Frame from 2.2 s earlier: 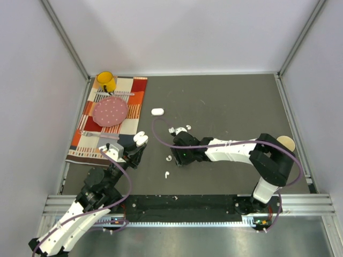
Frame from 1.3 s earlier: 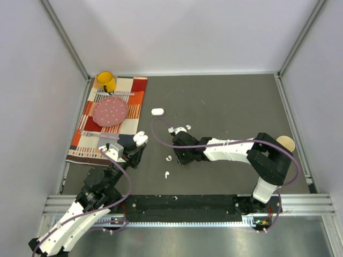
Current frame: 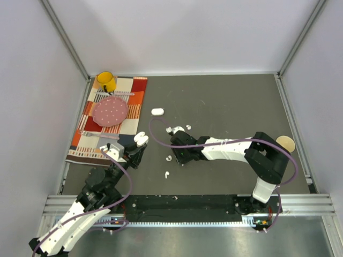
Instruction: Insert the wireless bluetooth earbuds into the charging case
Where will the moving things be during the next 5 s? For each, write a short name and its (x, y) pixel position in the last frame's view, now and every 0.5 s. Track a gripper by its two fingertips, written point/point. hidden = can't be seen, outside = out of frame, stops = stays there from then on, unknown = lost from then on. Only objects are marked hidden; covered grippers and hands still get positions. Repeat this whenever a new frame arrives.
open white charging case: (141, 139) (141, 139) (141, 139) (141, 139) (141, 139) (142, 139) (145, 138) (150, 139) stops
white stemmed earbud: (182, 164) (183, 164) (183, 163) (183, 163) hidden hidden hidden (166, 134) (158, 140) (156, 140) (156, 138)
robot's left gripper: (141, 141)/(145, 144) (141, 142)/(145, 144) (141, 142)/(145, 144) (142, 142)/(146, 144) (142, 142)/(146, 144) (142, 142)/(146, 144) (145, 140)/(148, 142) (151, 141)/(155, 144) (153, 143)/(156, 147) stops
robot's right gripper: (178, 161)/(182, 159) (179, 160)/(182, 159) (179, 161)/(182, 158) (179, 161)/(183, 159) (181, 160)/(182, 159) (179, 148)/(180, 147) (176, 128)/(177, 126) (165, 133)/(166, 131) (157, 139)/(158, 138) (156, 140)/(157, 138) (155, 136)/(156, 135)

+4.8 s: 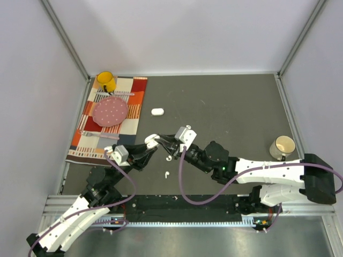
robot's right gripper: (156, 137)/(158, 135) (155, 136)/(156, 135) (154, 137)/(156, 135) (154, 138)/(155, 136) (154, 139)/(155, 137) (153, 140)/(154, 138) (152, 139)/(153, 137) (153, 137)/(154, 135) (153, 138)/(154, 136) (152, 139)/(155, 135) (150, 142)/(159, 131)

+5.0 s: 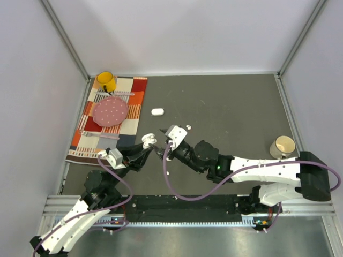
robot's right gripper: (150, 143)/(160, 130) (156, 131)/(172, 116) (163, 124)/(172, 122) (155, 135)/(158, 136) (154, 136)/(156, 138) (152, 136)/(153, 138) (153, 136)/(153, 137) (154, 136)/(156, 136) (154, 138)/(157, 138) (151, 138)/(154, 139) (151, 138)/(153, 139)

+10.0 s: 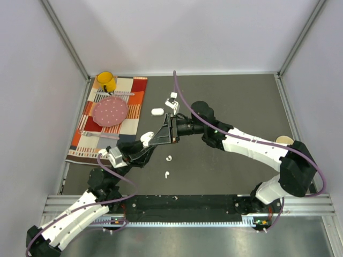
open white charging case: (148, 139) (148, 139) (145, 140) (142, 140) (140, 140) stops
robot's left gripper: (153, 137)/(157, 143) (154, 138)/(157, 142) (152, 139)/(155, 143) (144, 139)/(148, 142) stops
robot's right gripper: (149, 143)/(151, 144) (149, 143)/(151, 143) (148, 142)/(154, 142) (162, 139)/(170, 136) (171, 165)/(182, 165) (167, 165)/(177, 167) (166, 170)/(173, 172) (165, 172)/(171, 174) stops

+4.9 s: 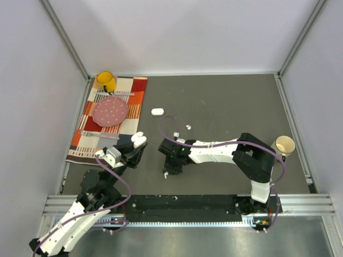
open white charging case: (139, 139) (138, 139) (138, 139) (138, 139) (143, 137) (148, 135) (151, 135) stops
white stemmed earbud: (143, 139) (143, 139) (143, 139) (143, 138) (147, 137) (153, 135) (156, 135) (156, 135) (155, 135) hidden hidden
white stemmed earbud: (166, 175) (166, 175) (167, 173) (175, 154) (178, 138) (178, 122) (167, 129) (162, 130) (156, 136) (153, 137) (151, 137)
robot's left gripper: (142, 139)/(146, 142) (141, 138)/(146, 141) (141, 138)/(145, 141) (141, 138)/(145, 141) (142, 135)/(146, 139) (153, 134)/(156, 138) (156, 134)/(159, 138) stops
robot's right gripper: (165, 172)/(169, 173) (166, 172)/(168, 173) (168, 170)/(169, 170) (177, 151)/(178, 152) (184, 126)/(185, 127) (181, 119)/(182, 119) (169, 127)/(170, 126) (164, 129)/(164, 129) (158, 134)/(158, 133) (153, 135)/(154, 134) (153, 134)/(154, 134)

